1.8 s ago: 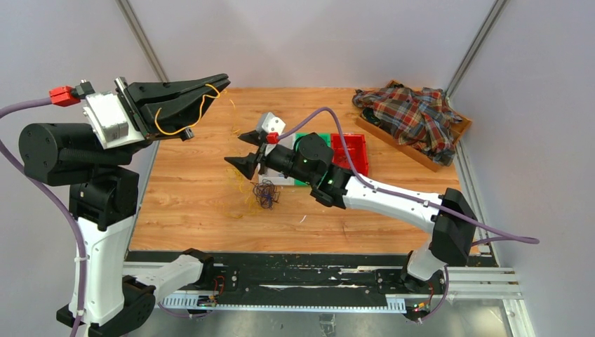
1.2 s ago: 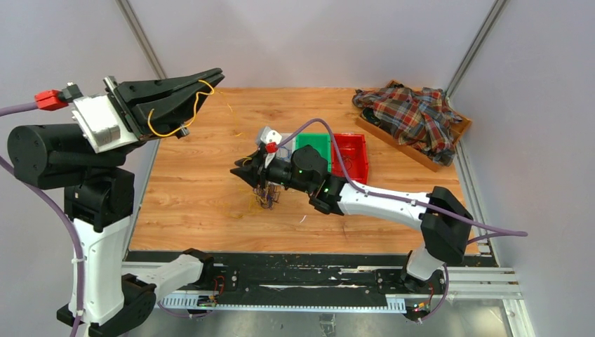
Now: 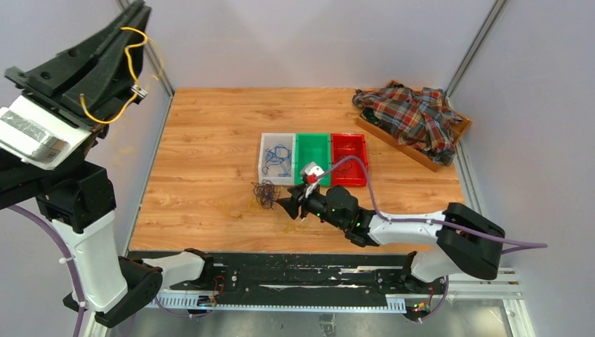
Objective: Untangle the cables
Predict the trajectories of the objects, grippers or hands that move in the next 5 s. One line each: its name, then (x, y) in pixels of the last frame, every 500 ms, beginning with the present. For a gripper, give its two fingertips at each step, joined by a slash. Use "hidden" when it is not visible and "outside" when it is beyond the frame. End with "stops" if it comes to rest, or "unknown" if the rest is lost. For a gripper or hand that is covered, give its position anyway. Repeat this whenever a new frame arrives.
yellow cable: (130, 86) (225, 89) (262, 93) (293, 96) (324, 98) (335, 113) (339, 132) (342, 92) (330, 123) (318, 147) (309, 148)
robot's left gripper: (148, 0)/(149, 0) (249, 58)/(249, 59) (292, 80)/(292, 80) (323, 93)/(323, 94) (336, 93)/(336, 93) (354, 92)/(354, 92) (344, 113)/(344, 113) (351, 84)/(351, 84) (347, 109)/(347, 109) (338, 130)/(338, 130) (321, 136)/(321, 136)
robot's right gripper: (276, 200)/(286, 189) (267, 163)/(286, 144) (271, 154)/(291, 139) (332, 149)/(354, 146) (357, 161)/(377, 161) (360, 164)/(381, 165) (364, 170)/(383, 171) (371, 175)/(389, 176) stops

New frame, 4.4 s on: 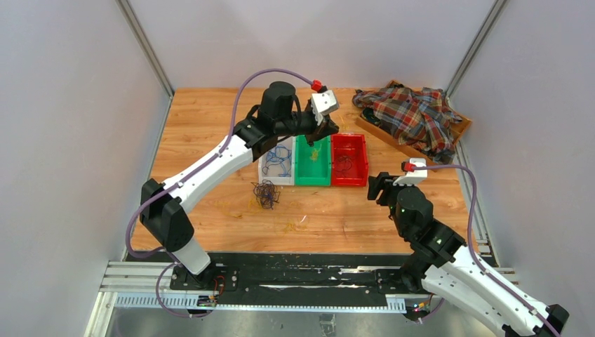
yellow cable: (319, 147) (309, 148) (312, 146) (313, 149) (312, 156) (321, 163) (308, 159) (309, 164) (310, 169) stops
robot's left gripper: (339, 130)/(339, 131) (324, 134)/(324, 134) (314, 134)/(314, 134) (323, 144)/(323, 144) (320, 137)/(330, 149) (285, 122)/(298, 137) (275, 147)/(287, 161) (276, 141)/(290, 154) (273, 130)/(286, 143) (267, 121)/(280, 134) (259, 115)/(273, 127)
robot's right gripper: (371, 176)/(389, 177) (369, 177)/(388, 177) (358, 163)/(380, 164) (330, 125)/(349, 125) (345, 113)/(345, 113) (328, 116)/(329, 116) (308, 105)/(309, 105) (306, 135)/(307, 134) (303, 148)/(314, 141) (299, 136)/(313, 126) (294, 195)/(298, 179)

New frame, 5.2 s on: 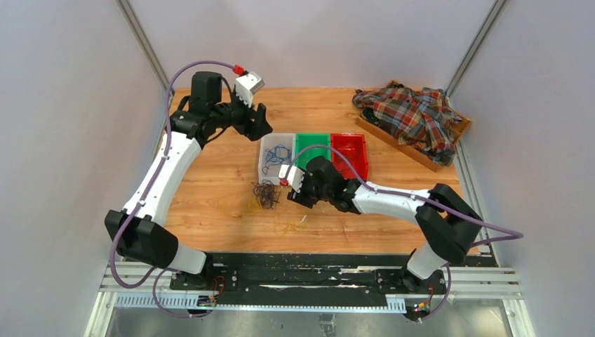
robot's left gripper: (258, 116)/(272, 129) (256, 115)/(270, 128) (256, 114)/(269, 127) (256, 115)/(269, 128) (254, 117)/(267, 131) (250, 126)/(264, 143) stops
robot's right gripper: (295, 198)/(298, 184) (300, 185)/(300, 185) (306, 158)/(306, 157) (306, 149)/(306, 148) (305, 155)/(313, 148) (303, 140)/(320, 128) (306, 148)/(321, 137) (308, 167)/(319, 157) (303, 170)/(307, 166) (307, 162)/(307, 162) (306, 164)/(308, 162)

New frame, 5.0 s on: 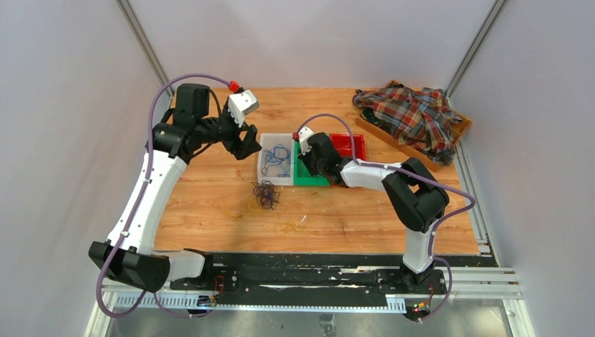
yellow cable: (293, 225) (293, 225) (293, 225) (293, 225) (293, 225) (293, 225) (293, 225) hidden (281, 206) (285, 198) (297, 174)
robot's left gripper: (249, 129)/(262, 147) (249, 130)/(262, 148) (248, 130)/(261, 149) (247, 142)/(260, 161) (245, 143)/(258, 163) (245, 143)/(258, 163) (245, 143)/(258, 163) (245, 144)/(257, 164) (246, 146)/(257, 168) (270, 183)/(270, 207) (269, 186)/(269, 207)
robot's right gripper: (306, 163)/(307, 163) (304, 157)/(313, 150) (305, 160)/(318, 150) (298, 212)/(309, 199) (292, 207)/(300, 194) (295, 203)/(297, 199) (277, 219)/(283, 205) (273, 225)/(275, 219) (275, 205)/(276, 205) (287, 201)/(287, 200) (294, 178)/(294, 178)

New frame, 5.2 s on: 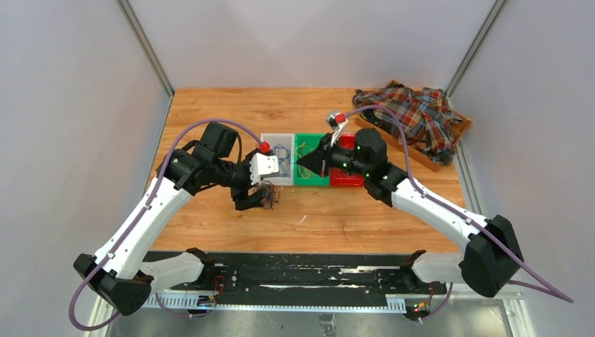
yellow cable: (239, 207) (239, 207) (239, 207) (240, 206) (244, 198) (244, 186) (240, 183) (239, 166) (240, 153) (243, 157) (245, 171)
dark tangled cable bundle: (266, 194) (266, 194) (266, 194) (266, 194) (266, 194) (264, 203) (257, 221) (263, 218) (277, 219) stops
robot's left gripper: (263, 180)/(265, 205) (233, 179)/(239, 204) (217, 185)/(218, 206) (222, 191)/(222, 204) (222, 181)/(222, 181) (230, 172)/(231, 172) (232, 167)/(232, 167) (231, 152)/(231, 152) (223, 129)/(223, 129) (218, 122)/(218, 122) (227, 145)/(227, 145)
robot's right gripper: (297, 161)/(298, 161) (302, 145)/(307, 143) (299, 145)/(312, 137) (304, 168)/(316, 159) (306, 167)/(314, 162) (266, 180)/(277, 164) (230, 188)/(236, 173) (239, 194)/(243, 187) (258, 207)/(262, 202) (260, 202)/(271, 187) (270, 181)/(284, 159)

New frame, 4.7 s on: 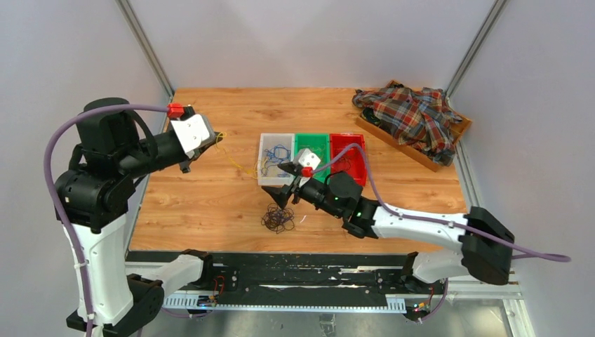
yellow cable: (244, 165) (247, 177) (239, 170) (278, 163) (309, 158) stops
robot's left gripper: (224, 135)/(224, 136) (230, 152)/(230, 152) (231, 157)/(231, 157) (227, 147)/(238, 173) (225, 146)/(240, 178) (226, 148)/(240, 180) (225, 148)/(239, 180) (228, 158)/(240, 189) (258, 194)/(261, 214) (273, 196)/(275, 207) (276, 204)/(277, 209)
robot's right gripper: (262, 186)/(276, 166) (261, 171)/(275, 146) (228, 180)/(234, 161) (255, 150)/(255, 149) (301, 125)/(302, 125) (302, 138)/(302, 138) (303, 151)/(314, 149) (306, 141)/(320, 137) (313, 195)/(320, 191) (324, 209)/(327, 206) (326, 201)/(329, 200)

